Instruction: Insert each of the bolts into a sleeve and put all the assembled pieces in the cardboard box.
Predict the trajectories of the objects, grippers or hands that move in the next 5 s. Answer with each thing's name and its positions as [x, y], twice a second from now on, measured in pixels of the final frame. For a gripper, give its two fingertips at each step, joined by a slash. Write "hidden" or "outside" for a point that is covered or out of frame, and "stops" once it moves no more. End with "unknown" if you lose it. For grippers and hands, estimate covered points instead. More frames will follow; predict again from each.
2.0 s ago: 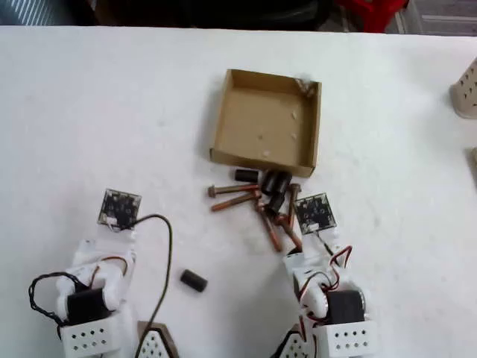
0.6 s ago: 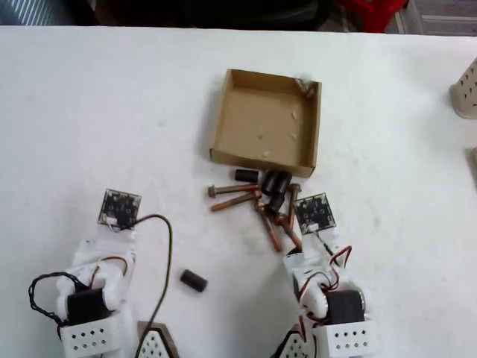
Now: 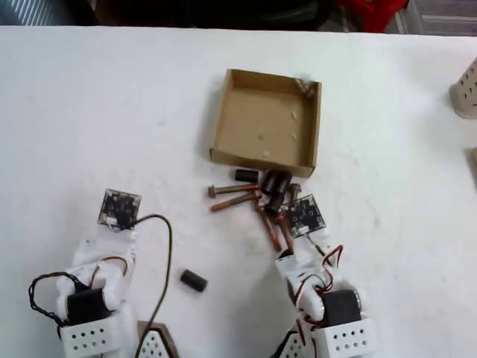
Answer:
copper-coloured bolt: [286, 233] [290, 233] [273, 233] [256, 233] [255, 245] [255, 245] [255, 245] [255, 245] [255, 245] [255, 245] hidden
left gripper: [119, 250]/[125, 251] [122, 250]/[128, 251] [107, 252]/[113, 253] [91, 254]/[97, 254] [91, 254]/[99, 254] stops
right gripper: [294, 246]/[300, 244] [300, 245]/[306, 243] [279, 241]/[285, 239] [257, 237]/[263, 234] [237, 270]/[243, 265] [221, 286]/[227, 276] [200, 286]/[211, 268] [189, 289]/[201, 271] [191, 286]/[198, 274] [196, 272]/[204, 261] [236, 239]/[245, 231]

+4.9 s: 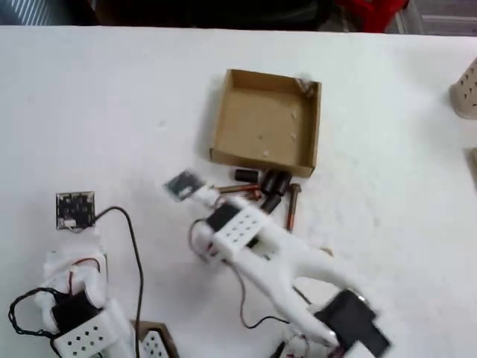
copper-coloured bolt: hidden [255, 245] [255, 245] [255, 245] [255, 245] hidden hidden hidden [203, 198] [155, 203] [154, 202]
left gripper: [91, 254]/[101, 254] [93, 253]/[102, 253] [117, 236]/[126, 240] [184, 212]/[196, 227] [243, 239]/[248, 263] [257, 234]/[263, 254] [259, 237]/[263, 245] [259, 237]/[263, 245] [206, 188]/[214, 193] [154, 190]/[162, 193] [153, 189]/[161, 192]
right gripper: [218, 239]/[227, 230] [308, 237]/[319, 236] [360, 246]/[373, 249] [365, 247]/[378, 251] [365, 247]/[378, 251] [363, 248]/[376, 251] [363, 248]/[376, 251] [364, 248]/[376, 251] [364, 248]/[376, 251] [364, 248]/[376, 251] [369, 252]/[381, 257]

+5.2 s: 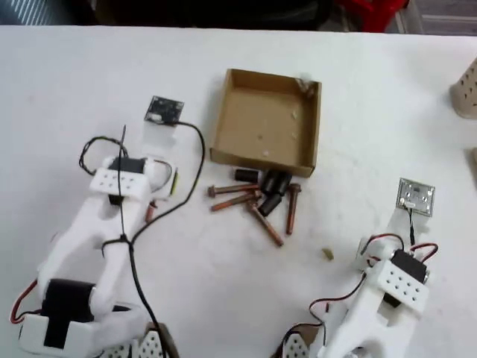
black sleeve: hidden hidden hidden hidden hidden hidden [242, 163] [261, 108] [266, 123] [248, 166] [222, 190]
left gripper: [153, 189]/[161, 192] [153, 189]/[161, 192] [153, 189]/[161, 192] [154, 189]/[162, 192] [151, 186]/[159, 189] [150, 184]/[158, 186] [147, 184]/[156, 186] [147, 183]/[155, 186] [147, 183]/[155, 186] [147, 183]/[155, 186] [151, 173]/[159, 175]
right gripper: [371, 254]/[383, 260] [369, 261]/[381, 266] [368, 268]/[380, 272] [369, 268]/[381, 273] [339, 227]/[352, 227] [266, 217]/[278, 212] [241, 174]/[253, 170] [255, 111]/[268, 108] [259, 125]/[272, 123] [241, 169]/[254, 165] [216, 194]/[229, 188]

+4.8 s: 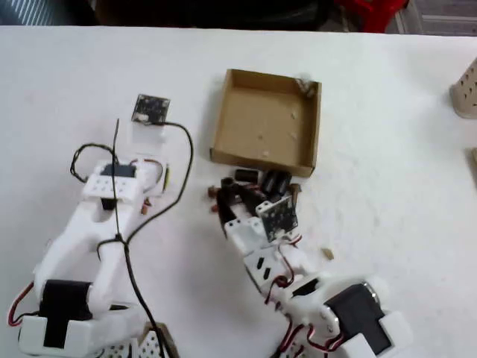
black sleeve: [228, 186] [214, 195] stops
copper-coloured bolt: [148, 196] hidden [158, 140] [189, 148] [195, 154] [201, 161] [200, 158] [204, 161] [203, 163] [207, 162] [210, 163]
left gripper: [147, 183]/[155, 186] [157, 157]/[165, 159] [154, 139]/[164, 139] [185, 145]/[195, 148] [191, 152]/[201, 155] [196, 159]/[207, 161] [195, 156]/[205, 158] [199, 159]/[210, 161] [198, 161]/[208, 163] [201, 159]/[212, 161] [205, 159]/[216, 162]
right gripper: [221, 190]/[234, 185] [208, 200]/[221, 193] stops

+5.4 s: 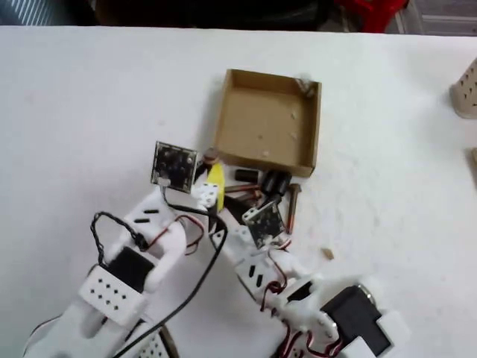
black sleeve: [212, 195] [216, 192] [218, 191] [219, 190] [222, 191] [223, 191] [230, 189] [250, 180] [284, 163] [289, 124] hidden
copper-coloured bolt: [212, 165] [210, 172] [213, 178] [216, 183] [221, 188] [222, 188] [230, 186] [250, 178] [284, 162] [289, 124] hidden
left gripper: [206, 161]/[217, 164] [205, 168]/[216, 171] [207, 176]/[218, 178] [207, 181]/[223, 187] [206, 186]/[233, 198] [184, 174]/[208, 180] [155, 183]/[162, 183] [141, 207]/[148, 208] [143, 236]/[150, 238] [140, 240]/[147, 242] [139, 242]/[146, 244]
right gripper: [206, 199]/[219, 192] [210, 197]/[223, 190] [212, 195]/[224, 188] [213, 195]/[226, 188] [216, 195]/[229, 188] [216, 195]/[229, 188] [223, 192]/[237, 186] [243, 182]/[256, 178] [277, 164]/[291, 163] [282, 126]/[296, 124] [293, 107]/[307, 106]

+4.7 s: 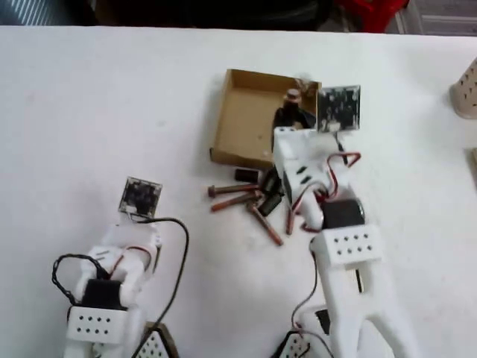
black sleeve: [291, 109] hidden [300, 130] [301, 124] [301, 136] hidden hidden hidden hidden [301, 136] [301, 136]
copper-coloured bolt: [291, 109] hidden [300, 134] [301, 128] [301, 138] hidden hidden hidden hidden [301, 138] [301, 138]
black sleeve: [270, 205] [270, 205] [270, 205] [270, 205] [270, 205] [270, 205] [270, 205] [270, 205] [271, 207] [272, 208] [285, 209]
right gripper: [284, 110]/[298, 108] [300, 105]/[313, 104] [293, 131]/[306, 130] [293, 125]/[311, 124] [293, 128]/[315, 127] [285, 152]/[306, 150] [277, 177]/[297, 173] [268, 201]/[288, 196] [264, 204]/[284, 199] [263, 207]/[281, 204] [278, 210]/[292, 208]

